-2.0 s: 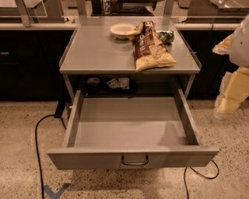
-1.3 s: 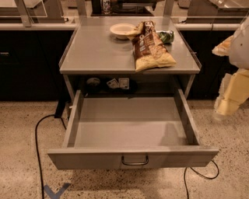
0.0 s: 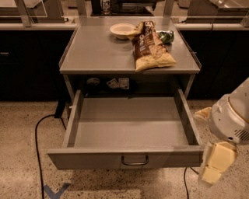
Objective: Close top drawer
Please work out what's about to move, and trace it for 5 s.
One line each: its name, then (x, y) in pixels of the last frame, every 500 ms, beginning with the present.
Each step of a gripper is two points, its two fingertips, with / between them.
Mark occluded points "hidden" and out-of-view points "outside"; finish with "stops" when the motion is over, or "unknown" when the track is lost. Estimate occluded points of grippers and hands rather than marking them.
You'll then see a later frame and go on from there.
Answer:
robot gripper with yellow fingers: (194, 116)/(204, 184) (191, 120)/(201, 188) (184, 133)/(193, 197) (175, 144)/(185, 197) (166, 154)/(177, 197) (157, 161)/(169, 197) (148, 161)/(160, 197) (149, 160)/(161, 197) (150, 156)/(161, 197) (150, 152)/(161, 197) (150, 152)/(160, 197)

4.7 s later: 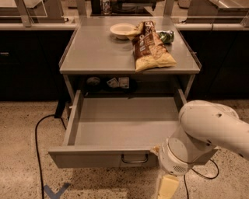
gray drawer with metal handle: (132, 123) (132, 122) (131, 118) (131, 113) (131, 112) (131, 112) (131, 112) (131, 110) (130, 108) (130, 104) (130, 101)
robot gripper with yellow fingers: (151, 150)/(161, 197) (149, 152)/(159, 197) (157, 141)/(163, 190) (165, 129)/(168, 182) (159, 135)/(164, 188) (155, 141)/(162, 191) (157, 137)/(164, 184) (156, 133)/(163, 177) (152, 129)/(160, 170) (154, 123)/(162, 163) (156, 117)/(163, 155)

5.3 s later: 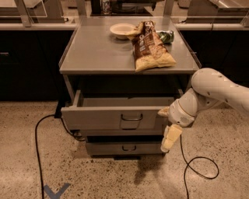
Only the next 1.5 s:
gray drawer with metal handle: (130, 98) (130, 98) (130, 95) (130, 92)
robot gripper with yellow fingers: (158, 113)/(164, 150) (157, 113)/(164, 150) (152, 109)/(160, 145) (148, 105)/(156, 140)

